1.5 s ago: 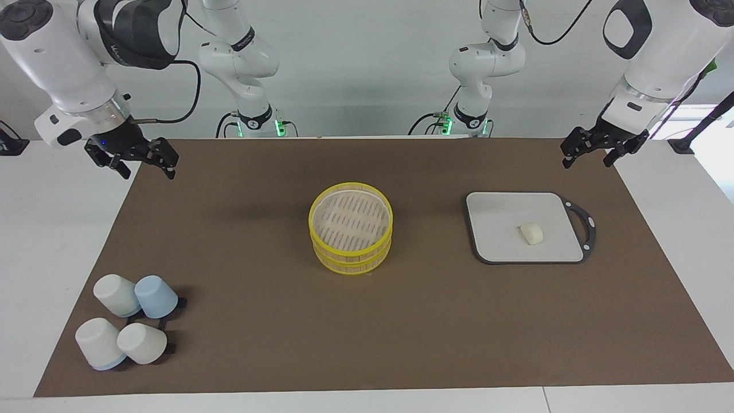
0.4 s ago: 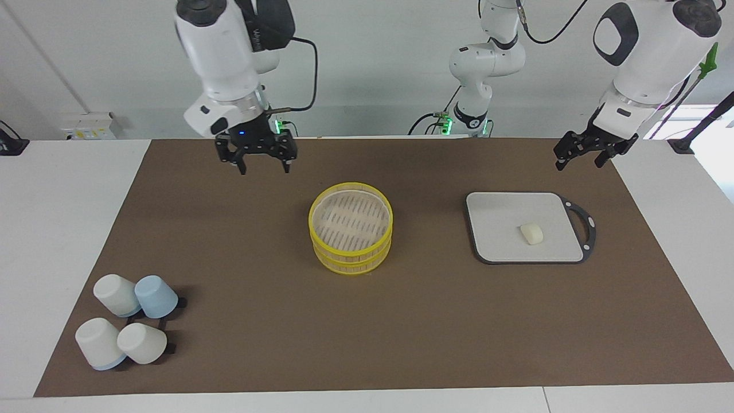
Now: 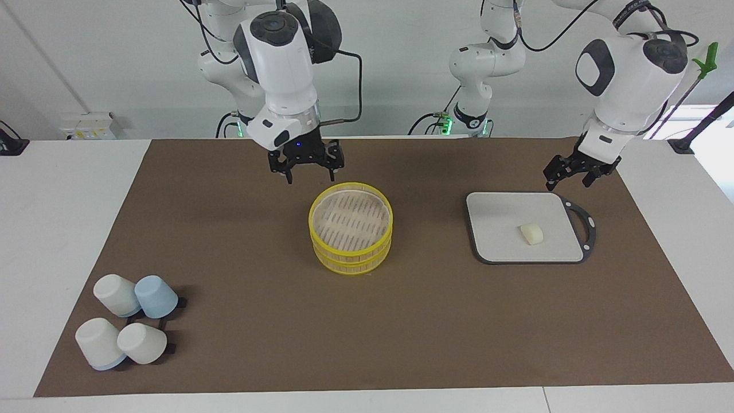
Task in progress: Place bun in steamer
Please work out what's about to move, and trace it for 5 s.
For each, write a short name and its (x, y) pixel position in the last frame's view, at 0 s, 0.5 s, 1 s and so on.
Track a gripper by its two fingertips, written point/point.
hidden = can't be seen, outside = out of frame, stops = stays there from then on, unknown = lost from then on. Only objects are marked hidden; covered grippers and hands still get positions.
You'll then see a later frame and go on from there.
white bun: (531, 234) (532, 235) (533, 235) (534, 235) (539, 236) (546, 225) (537, 223) (459, 219) (388, 223) (358, 235) (357, 235)
yellow-rimmed steamer lid: (351, 221) (351, 221) (351, 221) (351, 221) (351, 221) (352, 221) (331, 223) (262, 224) (239, 224) (240, 224) (251, 221)
robot's left gripper: (547, 200)/(580, 196) (529, 232)/(558, 228) (522, 236)/(548, 233) (522, 237)/(543, 234) (532, 236)/(539, 235) (538, 226)/(544, 224) (533, 226)/(539, 224) (464, 223)/(470, 220) (359, 232)/(366, 229) (348, 239)/(360, 234) (362, 235)/(390, 221)
robot's right gripper: (309, 189)/(347, 186) (355, 192)/(391, 190) (378, 208)/(413, 206) (375, 214)/(408, 213) (379, 215)/(410, 214) (388, 219)/(395, 218) (380, 218)/(383, 218) (298, 216)/(301, 215) stops

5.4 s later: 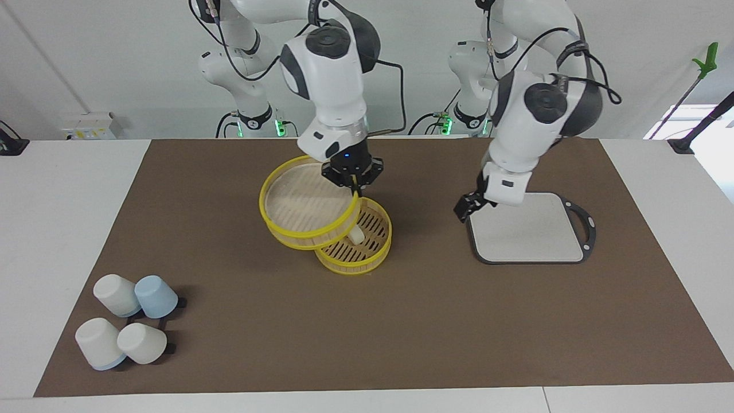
yellow-rimmed steamer lid: (309, 203) (347, 209) (354, 221) stops
robot's left gripper: (465, 220)/(493, 206) (557, 214)/(587, 207) (544, 212)/(575, 207) (563, 186)/(598, 182) (560, 186)/(595, 183) (562, 186)/(597, 183) (563, 186)/(598, 183) (559, 186)/(594, 184) (556, 186)/(592, 185) (555, 186)/(591, 184) (557, 172)/(594, 171)
robot's right gripper: (355, 196)/(358, 196) (388, 210)/(391, 210) (395, 220)/(398, 220) (391, 221)/(393, 221) (389, 221)/(392, 221) (383, 218)/(401, 218) (284, 200)/(324, 197) (164, 187)/(208, 185) (145, 179)/(187, 179) (139, 176)/(181, 176) (136, 175)/(177, 176)

